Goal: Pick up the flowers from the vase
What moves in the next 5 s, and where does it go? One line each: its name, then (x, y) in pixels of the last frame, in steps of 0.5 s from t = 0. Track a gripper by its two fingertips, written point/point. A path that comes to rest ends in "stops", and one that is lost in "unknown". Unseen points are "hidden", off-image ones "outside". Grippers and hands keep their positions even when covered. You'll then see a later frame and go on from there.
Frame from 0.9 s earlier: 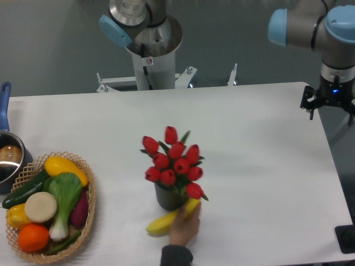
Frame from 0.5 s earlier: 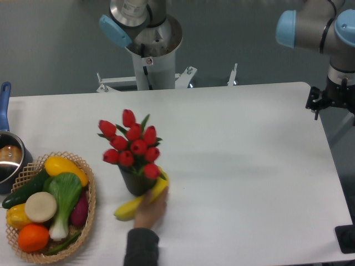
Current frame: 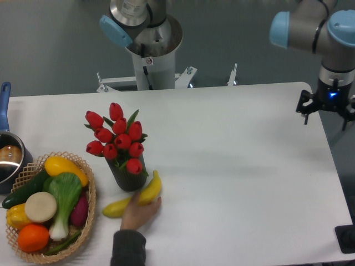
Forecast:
red tulip bouquet: (118, 141) (118, 141) (118, 141) (118, 141) (118, 141) (115, 141) (113, 141) (119, 135) (135, 125) (159, 116) (213, 115)
dark gray cylindrical vase: (126, 167) (126, 167) (126, 167) (126, 167) (126, 167) (126, 167) (130, 168) (133, 169) stops
gripper: (346, 125)/(310, 120) (314, 136)/(280, 131) (260, 146)/(229, 135) (216, 143)/(186, 127) (166, 156)/(141, 133) (141, 158)/(119, 133) (123, 146)/(123, 146) (127, 137)/(127, 137) (145, 130)/(145, 130) (158, 120)/(158, 120) (208, 117)/(208, 117)

